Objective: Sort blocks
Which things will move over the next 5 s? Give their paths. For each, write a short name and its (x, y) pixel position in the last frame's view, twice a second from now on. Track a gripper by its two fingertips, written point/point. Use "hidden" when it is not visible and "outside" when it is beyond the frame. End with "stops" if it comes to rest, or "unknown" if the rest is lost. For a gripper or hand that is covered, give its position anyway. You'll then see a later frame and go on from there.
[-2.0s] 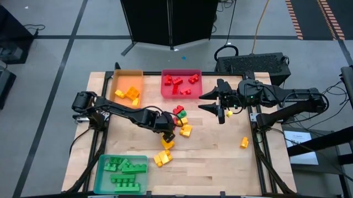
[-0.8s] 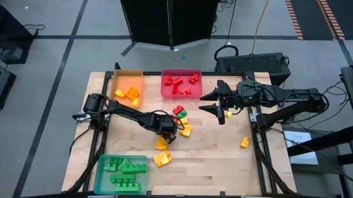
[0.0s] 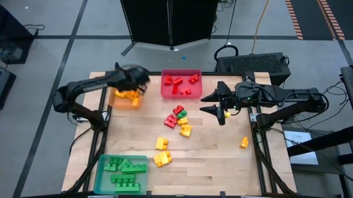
robot's left gripper: (129, 81)/(134, 83) (118, 73)/(127, 77) (147, 101)/(152, 108) (160, 131)/(156, 144) (163, 137)/(154, 145) (168, 141)/(157, 144) (167, 136)/(156, 137) (166, 135)/(154, 137) (168, 141)/(157, 143) (167, 139)/(157, 143) (171, 132)/(164, 138)
robot's right gripper: (200, 109)/(201, 101) (200, 110)/(201, 102) (200, 110)/(201, 102) (200, 110)/(201, 102) (201, 113)/(201, 106) (202, 118)/(202, 110) stops

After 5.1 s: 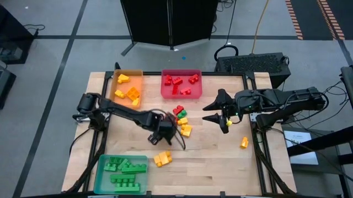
yellow square block: hidden hidden (124, 74) (128, 79) stops
robot's left gripper: (170, 126)/(165, 133) (146, 76)/(150, 84) (123, 67)/(130, 73) (126, 76)/(134, 82) (146, 100)/(150, 109) (159, 129)/(160, 141) (162, 153)/(153, 162) (175, 152)/(166, 160) (171, 157)/(160, 163) (174, 154)/(164, 160) (174, 149)/(165, 155)
robot's right gripper: (202, 118)/(203, 110) (202, 118)/(203, 110) (202, 118)/(203, 110) (202, 118)/(203, 110) (202, 118)/(203, 110) (202, 118)/(203, 110) (202, 118)/(203, 111) (204, 123)/(204, 115) (206, 126)/(206, 118) stops

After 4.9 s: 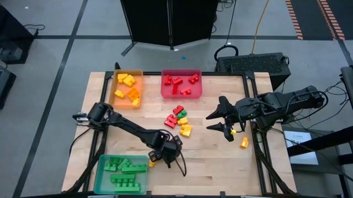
yellow square block: hidden hidden hidden (170, 140) hidden hidden hidden hidden hidden hidden (121, 87)
robot's left gripper: (175, 149)/(165, 155) (175, 145)/(169, 150) (168, 130)/(166, 132) (171, 132)/(168, 137) (175, 130)/(169, 139) (174, 132)/(167, 140) (174, 133)/(168, 141) (172, 135)/(170, 138) (165, 104)/(165, 108) (127, 78)/(130, 80) (118, 80)/(128, 86)

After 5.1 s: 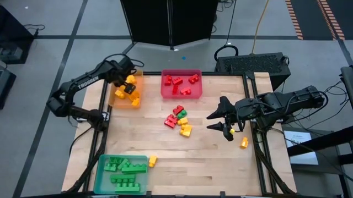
narrow yellow block: (152, 161) (152, 161) (152, 161) (152, 161) (152, 161) (152, 161) (152, 159) (152, 148) (151, 136) (151, 138) (149, 140)
robot's left gripper: (118, 82)/(128, 89) (139, 115)/(145, 124) (143, 122)/(148, 131) (144, 118)/(149, 128) (143, 117)/(147, 128) (143, 117)/(147, 127) (143, 117)/(147, 127) (142, 117)/(147, 127) (143, 114)/(148, 124) (144, 125)/(152, 133) (147, 134)/(155, 143)
robot's right gripper: (207, 127)/(207, 119) (202, 128)/(203, 120) (174, 148)/(174, 145) (157, 170)/(157, 170) (154, 170)/(154, 170) (153, 169)/(153, 169) (153, 170)/(153, 170) (152, 158)/(152, 158) (159, 132)/(159, 132) (217, 96)/(217, 96) (228, 95)/(228, 94)

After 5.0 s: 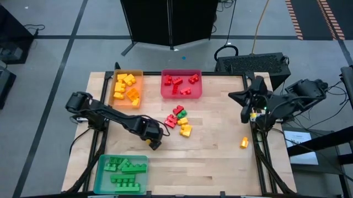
narrow yellow block: (149, 140) hidden hidden (123, 98) stops
robot's left gripper: (147, 134)/(155, 143) (151, 137)/(153, 140) (135, 111)/(139, 114) (119, 92)/(125, 95) (139, 95)/(148, 102) (163, 113)/(165, 125) (168, 118)/(169, 130) (170, 121)/(170, 131) (171, 123)/(171, 127) (172, 133)/(172, 133) (172, 134)/(172, 136)
robot's right gripper: (228, 95)/(228, 94) (226, 102)/(226, 102) (226, 103)/(226, 103) (226, 106)/(226, 106) (226, 111)/(226, 111) (227, 111)/(227, 111) (228, 112)/(228, 112) stops

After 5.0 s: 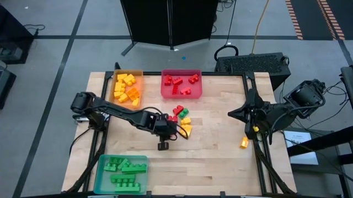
robot's left gripper: (172, 134)/(172, 136) (171, 129)/(171, 138) (170, 129)/(171, 138) (171, 134)/(171, 134) (166, 134)/(166, 143) (177, 128)/(173, 139) (180, 130)/(174, 140) (178, 134)/(174, 140) (177, 129)/(176, 135) (171, 85)/(174, 90) (167, 79)/(174, 87)

